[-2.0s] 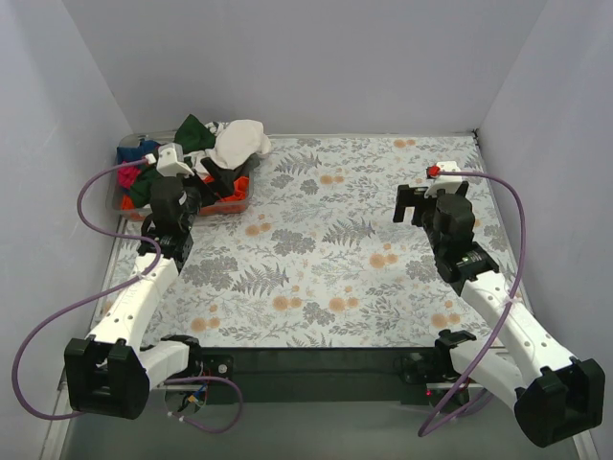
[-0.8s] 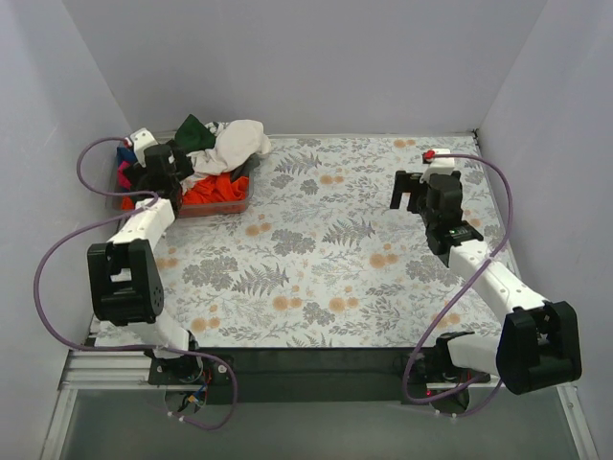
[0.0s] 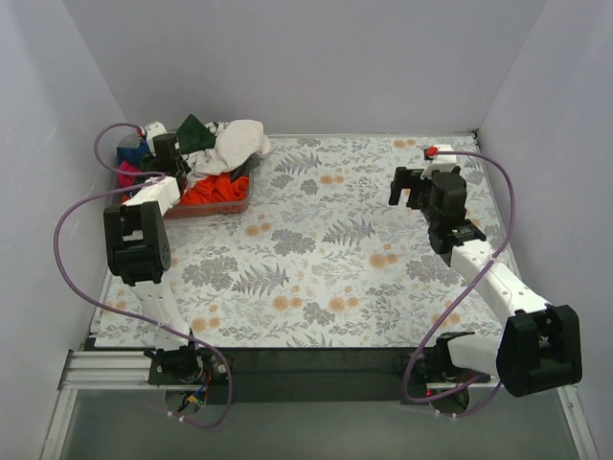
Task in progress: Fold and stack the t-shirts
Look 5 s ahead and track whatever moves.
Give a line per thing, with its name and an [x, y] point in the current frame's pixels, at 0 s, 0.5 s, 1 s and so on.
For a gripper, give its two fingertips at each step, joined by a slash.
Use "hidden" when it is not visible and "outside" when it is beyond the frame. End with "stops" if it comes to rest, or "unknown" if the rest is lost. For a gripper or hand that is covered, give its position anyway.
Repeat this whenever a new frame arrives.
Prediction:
white t-shirt with green sleeves: [209, 153] [202, 151] [203, 125] [229, 122] [267, 145] [305, 168] [326, 203] stops
robot's left gripper: [169, 169]/[176, 166] [157, 133]/[160, 131] [174, 70]/[178, 69] [234, 46]/[237, 48] [261, 38]/[262, 42] [348, 76]/[347, 80] [364, 122]/[366, 124] [313, 167]/[341, 175] [268, 205]/[299, 203] [269, 226]/[296, 222] [278, 236]/[293, 234]
robot's right gripper: [392, 183]/[428, 181] [387, 184]/[422, 182] [386, 184]/[421, 182] [380, 186]/[413, 182] [385, 178]/[420, 174] [392, 178]/[429, 176] [411, 180]/[450, 183] [381, 191]/[416, 187] [329, 192]/[358, 179] [311, 197]/[336, 184] [310, 204]/[331, 193]

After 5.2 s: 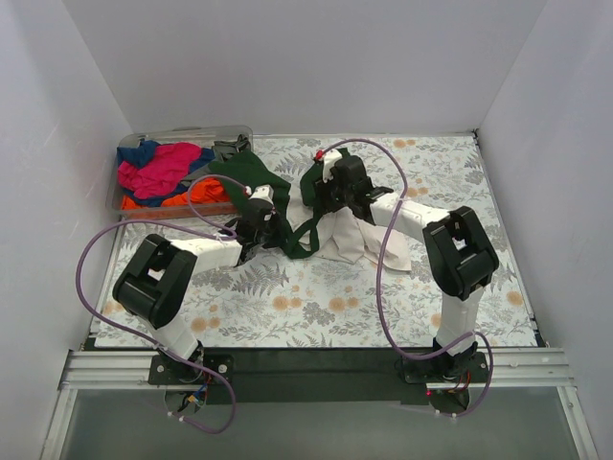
white t-shirt with green sleeves: [324, 207] [331, 208] [338, 208] [345, 209] [341, 216] [335, 218] [333, 218] [327, 217] [318, 217] stops
robot's left gripper: [284, 235]/[288, 234] [294, 217]/[298, 216] [340, 113]/[343, 113] [287, 132]/[291, 132] [262, 159]/[289, 153] [324, 216]/[351, 220] [331, 220]/[347, 222] [317, 214]/[320, 214] [232, 224]/[258, 217] [264, 230]/[299, 227] [303, 247]/[337, 248]
robot's right gripper: [316, 203]/[324, 198] [340, 194]/[342, 193] [398, 144]/[401, 143] [352, 176]/[356, 174] [325, 209]/[356, 190] [388, 191]/[421, 189] [388, 198]/[419, 196] [385, 203]/[414, 201] [379, 217]/[406, 217] [383, 246]/[409, 246] [383, 248]/[409, 248]

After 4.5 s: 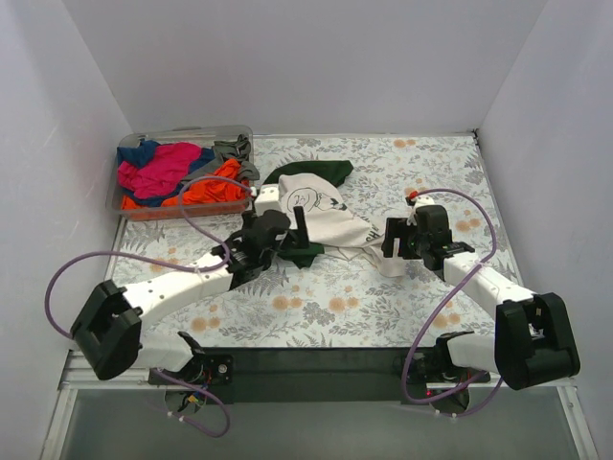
white t-shirt with green sleeves: [318, 217] [317, 216] [316, 215] [317, 215] [316, 214] [302, 205] [304, 182] [323, 182] [328, 195] [324, 208] [324, 208]
robot's left gripper: [271, 231]/[306, 228] [303, 247]/[337, 248] [296, 244]/[322, 244] [304, 244]/[307, 245] [262, 206]/[266, 206] [206, 186]/[210, 184] [174, 107]/[179, 105] [197, 91]/[202, 90] [205, 157]/[209, 155] [209, 160]/[212, 159] [210, 163]/[213, 161]
robot's right gripper: [383, 246]/[409, 246] [382, 249]/[409, 248] [381, 252]/[407, 252] [382, 253]/[407, 252] [386, 263]/[402, 262] [402, 235]/[404, 235] [433, 168]/[436, 168] [475, 103]/[479, 104] [394, 148]/[416, 146] [376, 171]/[400, 167] [384, 186]/[401, 185]

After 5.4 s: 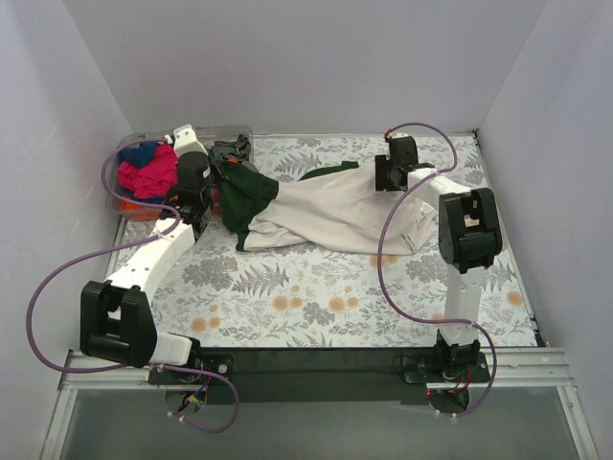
white t-shirt with green sleeves: [324, 208] [324, 208] [324, 208] [326, 207] [330, 199] [342, 176] [355, 191] [363, 203] [353, 198] [355, 182] [355, 208]
robot's left gripper: [209, 164]/[213, 163] [209, 164]/[213, 163] [209, 165]/[213, 163] [208, 166]/[212, 164] [196, 154]/[200, 153] [185, 92]/[189, 91] [158, 62]/[163, 64] [111, 8]/[118, 11] [143, 4]/[149, 7] [73, 54]/[81, 60] [88, 49]/[96, 56]
robot's right gripper: [381, 185]/[396, 185] [387, 184]/[401, 184] [391, 186]/[393, 186] [406, 172]/[408, 172] [445, 148]/[448, 148] [507, 106]/[511, 106] [590, 104]/[596, 104] outside [602, 66]/[608, 67] outside outside

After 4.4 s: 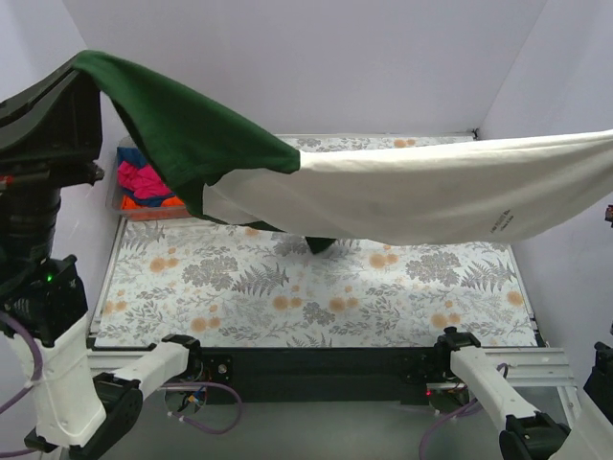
white t-shirt with green sleeves: [354, 177] [355, 203] [356, 229] [366, 222] [356, 209] [356, 209] [358, 209] [360, 206] stops
robot's left gripper: [86, 45]/[93, 51] [73, 54]/[81, 61] [244, 59]/[248, 59] [271, 102]/[274, 102] [272, 92]/[275, 92] [274, 94]/[277, 93] [271, 101]/[274, 100] [270, 94]/[272, 94] [265, 108]/[273, 107] [268, 115]/[295, 114] [289, 179]/[318, 180]
robot's right gripper: outside outside [493, 157]/[497, 158] [484, 157]/[487, 158] [467, 167]/[470, 168] [462, 164]/[465, 165] [454, 152]/[456, 153] [448, 123]/[450, 124] [467, 106]/[473, 108] [440, 119]/[472, 120] [391, 169]/[424, 168]

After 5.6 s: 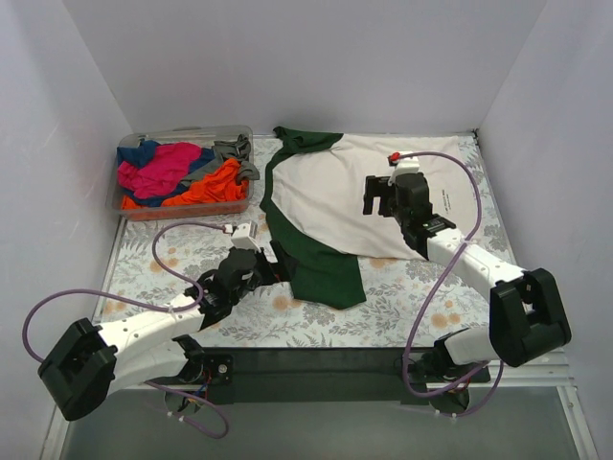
white t-shirt with green sleeves: [364, 206] [364, 206] [364, 206] [364, 207] [365, 208] [365, 209] [365, 209] [365, 209] [366, 210] [367, 214] [366, 223]
robot's left gripper: [270, 262]/[299, 259] [278, 278]/[307, 273] [282, 286]/[307, 279] [295, 291]/[309, 287] [309, 289]/[311, 288] [292, 296]/[305, 292] [279, 253]/[304, 249] [300, 211]/[322, 210] [304, 216]/[324, 215] [301, 229]/[318, 228] [303, 240]/[320, 239]
robot's right gripper: [365, 196]/[396, 193] [369, 198]/[401, 196] [367, 199]/[399, 196] [368, 199]/[400, 196] [368, 198]/[400, 196] [368, 199]/[400, 196] [351, 216]/[381, 211] [345, 249]/[375, 240] [369, 239]/[399, 236] [368, 254]/[397, 251] [366, 274]/[394, 272]

